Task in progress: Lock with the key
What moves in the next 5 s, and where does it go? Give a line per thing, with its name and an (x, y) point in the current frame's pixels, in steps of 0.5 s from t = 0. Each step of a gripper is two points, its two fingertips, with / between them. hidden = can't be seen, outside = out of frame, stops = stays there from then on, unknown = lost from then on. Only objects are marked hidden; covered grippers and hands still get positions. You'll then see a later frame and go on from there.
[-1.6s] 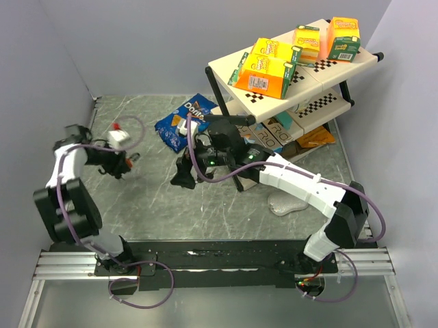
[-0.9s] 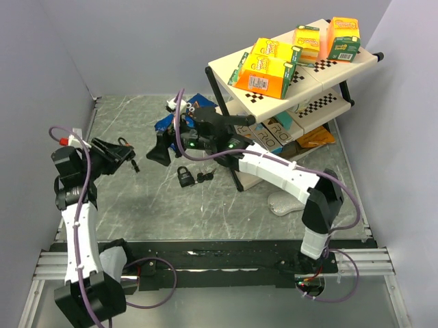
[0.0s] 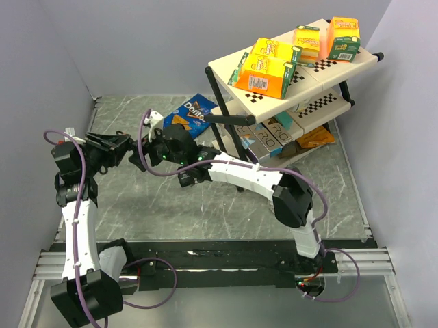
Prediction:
orange padlock: (125, 139) (126, 138) (126, 138) (137, 141) (151, 152) (156, 168) (160, 175) (161, 179) (162, 181) (163, 187) (165, 188)
black keys of orange padlock: hidden hidden hidden hidden hidden (178, 183) (182, 188) hidden (185, 189) stops
robot's left gripper: (127, 144)/(128, 136) (129, 145)/(129, 136) (129, 143)/(129, 134) (125, 150)/(126, 132) (123, 143)/(139, 144) (145, 166)/(152, 184) (151, 179)/(153, 185) (153, 184)/(154, 189) (155, 187)/(155, 189) (154, 191)/(154, 193) (154, 191)/(155, 193)
robot's right gripper: (130, 159)/(144, 147) (124, 150)/(138, 138) (127, 145)/(132, 141) (134, 149)/(140, 145) (157, 151)/(160, 146) (162, 175)/(163, 169) (165, 183)/(165, 176) (166, 185)/(166, 179) (168, 186)/(167, 180) (172, 187)/(173, 174) (174, 192)/(173, 172)

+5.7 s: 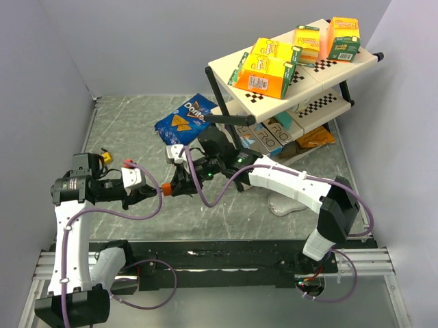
orange padlock: (166, 189) (166, 187) (169, 185) (171, 187) (170, 188) (169, 181) (166, 171) (167, 170) (169, 171) (173, 178) (174, 177)
black keys of orange padlock: (189, 193) (188, 194) hidden hidden (181, 198) (181, 189) (181, 172) (182, 172) hidden (193, 187) (195, 186)
robot's left gripper: (156, 191)/(156, 193) (157, 189)/(158, 190) (161, 186)/(162, 187) (163, 189)/(164, 191) (170, 186)/(170, 188) (162, 172)/(163, 173) (161, 166)/(161, 168) (161, 165)/(162, 166) (160, 160)/(164, 171) (156, 165)/(161, 180) (163, 177)/(164, 181)
robot's right gripper: (171, 195)/(170, 187) (171, 192)/(170, 184) (173, 188)/(172, 181) (173, 193)/(172, 185) (169, 197)/(168, 190) (171, 193)/(170, 176) (170, 186)/(166, 163) (166, 187)/(162, 169) (164, 181)/(163, 175) (173, 188)/(172, 182) (175, 187)/(174, 181)

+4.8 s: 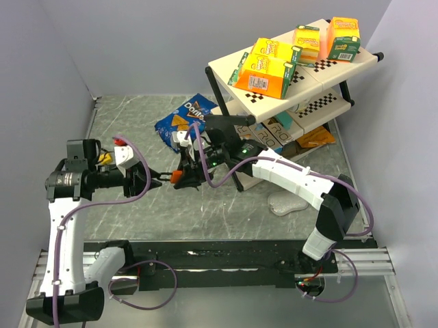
orange padlock: (174, 177) (175, 177) (178, 177) (179, 179) (180, 180) (180, 182) (176, 176) (171, 169) (168, 163) (167, 161) (164, 157)
black keys of orange padlock: (196, 186) (194, 186) (200, 186) (201, 187) (200, 189) (196, 193) (189, 190) (184, 180) (181, 171) stops
robot's left gripper: (160, 175)/(162, 183) (164, 178)/(164, 179) (167, 177)/(167, 177) (171, 179)/(171, 180) (172, 180)/(172, 180) (180, 180)/(180, 180) (175, 172)/(175, 173) (162, 158)/(162, 158) (161, 158)/(161, 159) (159, 154)/(159, 154) (157, 148)/(157, 148)
robot's right gripper: (174, 187)/(173, 180) (175, 187)/(174, 180) (176, 185)/(176, 179) (180, 190)/(179, 184) (180, 190)/(180, 183) (180, 193)/(180, 188) (173, 188)/(173, 183) (177, 176)/(176, 163) (178, 171)/(178, 169) (178, 171)/(178, 170) (176, 168)/(176, 167)

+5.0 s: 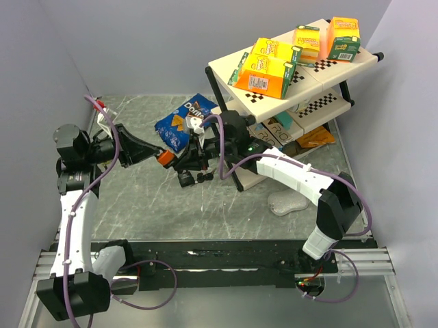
orange padlock: (165, 158) (154, 144) (150, 138) (148, 162) (150, 192) (153, 192) (154, 190) (155, 185) stops
black keys of orange padlock: (179, 167) (187, 185) (190, 190) (180, 180) (174, 175) (174, 175) (174, 175) (174, 175) (170, 173) (168, 174) (167, 177)
robot's left gripper: (157, 148)/(157, 148) (153, 145)/(153, 145) (142, 129)/(142, 129) (144, 151)/(144, 151) (149, 184)/(149, 184) (153, 191)/(153, 191) (154, 180)/(154, 180) (152, 173)/(154, 175) (136, 154)/(145, 160) (106, 138)/(127, 142) (102, 139)/(122, 136)
robot's right gripper: (176, 168)/(176, 167) (177, 172)/(177, 170) (187, 192)/(187, 191) (179, 179)/(179, 178) (176, 177)/(176, 177) (176, 177)/(177, 176) (177, 177)/(177, 176) (177, 177)/(177, 177) (172, 173)/(172, 173) (171, 178)/(171, 177) (168, 179)/(169, 179)

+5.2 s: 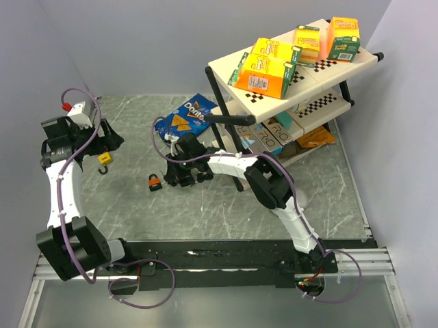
yellow padlock: (105, 161) (105, 161) (105, 161) (105, 161) (105, 161) (115, 160) (134, 154) (157, 171) (162, 177) (168, 183) (171, 185)
robot's left gripper: (102, 143)/(122, 140) (96, 151)/(117, 144) (92, 154)/(109, 146) (98, 163)/(115, 156) (101, 161)/(111, 157) (117, 157)/(127, 156) (138, 153)/(145, 155) (159, 171)/(164, 176) (167, 180)/(171, 186) (170, 184)/(173, 189) (171, 184)/(174, 191)
robot's right gripper: (167, 180)/(167, 179) (159, 180)/(167, 177) (157, 179)/(168, 170) (161, 165)/(171, 148) (169, 169)/(174, 151) (168, 167)/(173, 151) (174, 174)/(175, 150) (170, 185)/(164, 161) (168, 186)/(162, 172) (171, 190)/(166, 181) (172, 191)/(168, 183)

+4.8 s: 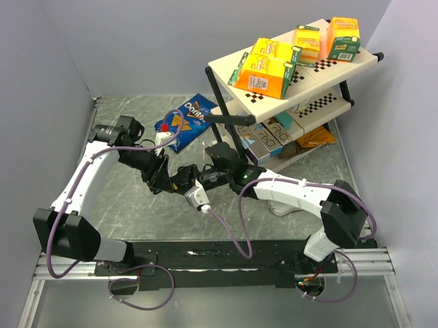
yellow padlock: (170, 187) (171, 182) (172, 176) (173, 173) (174, 172) (175, 171) (175, 169) (175, 169) (172, 176) (172, 177) (174, 181)
robot's left gripper: (171, 184)/(174, 190) (164, 173)/(172, 186) (146, 160)/(158, 180) (151, 170)/(157, 184) (160, 174)/(163, 183) (160, 176)/(162, 182) (162, 175)/(163, 181) (162, 177)/(162, 179) (161, 182)/(162, 184) (162, 186)/(162, 187) (164, 186)/(165, 188)
robot's right gripper: (172, 190)/(167, 182) (175, 195)/(171, 186) (175, 177)/(173, 168) (174, 178)/(173, 169) (173, 176)/(172, 167) (174, 175)/(174, 165) (175, 175)/(174, 165) (173, 173)/(173, 163) (171, 172)/(169, 152) stops

